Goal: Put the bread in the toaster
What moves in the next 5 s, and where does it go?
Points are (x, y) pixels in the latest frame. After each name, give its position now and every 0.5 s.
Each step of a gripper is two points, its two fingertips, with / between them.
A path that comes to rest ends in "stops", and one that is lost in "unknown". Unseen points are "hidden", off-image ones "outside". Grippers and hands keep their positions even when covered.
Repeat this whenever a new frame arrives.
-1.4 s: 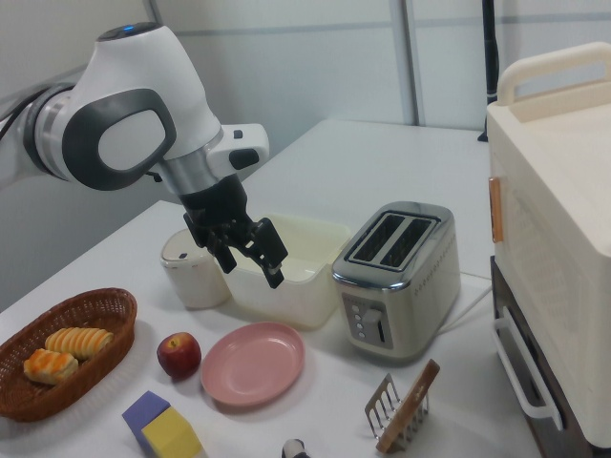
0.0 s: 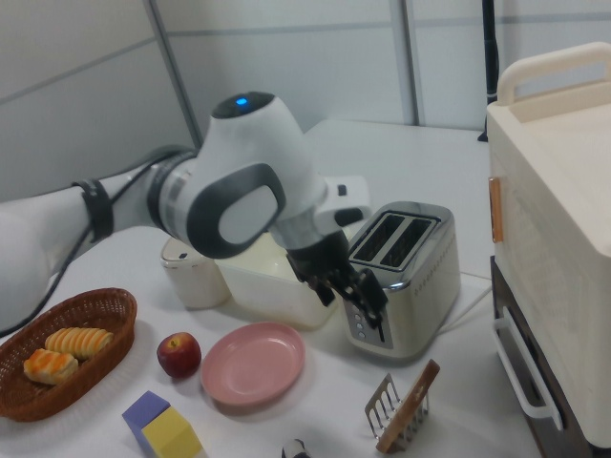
slice of bread: (407, 409) (407, 409) (407, 409) (408, 408) (410, 407) (406, 395) (384, 352) (361, 307) (345, 271) (336, 245) (337, 223)
metal toast rack: (397, 414) (397, 414) (397, 414) (401, 415) (405, 415) (406, 413) (400, 401) (389, 390) (383, 385) stops
gripper: (376, 323)/(332, 303) (418, 369)/(373, 342) (455, 400)/(408, 374) (455, 403)/(408, 380) (438, 401)/(408, 389) (424, 394)/(417, 391) (379, 329)/(373, 328) (347, 293)/(341, 292) (326, 242)/(320, 241) (321, 232)/(316, 232) (325, 205)/(320, 205)

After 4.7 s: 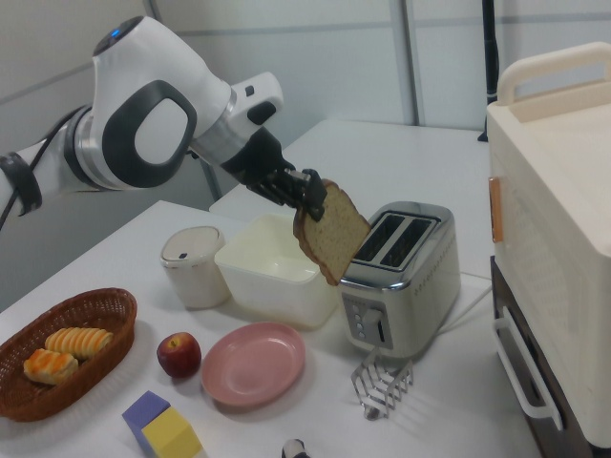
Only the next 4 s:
slice of bread: (331, 232) (343, 216) (353, 214) (361, 217) (363, 227) (371, 238) (376, 244) stops
gripper: (323, 216)/(318, 215) (334, 202)/(329, 202) (345, 198)/(340, 198) (354, 206)/(348, 207) (355, 219)/(349, 219) (363, 225)/(339, 226) (367, 233)/(327, 235) (279, 241)/(239, 233) (200, 231)/(161, 218)

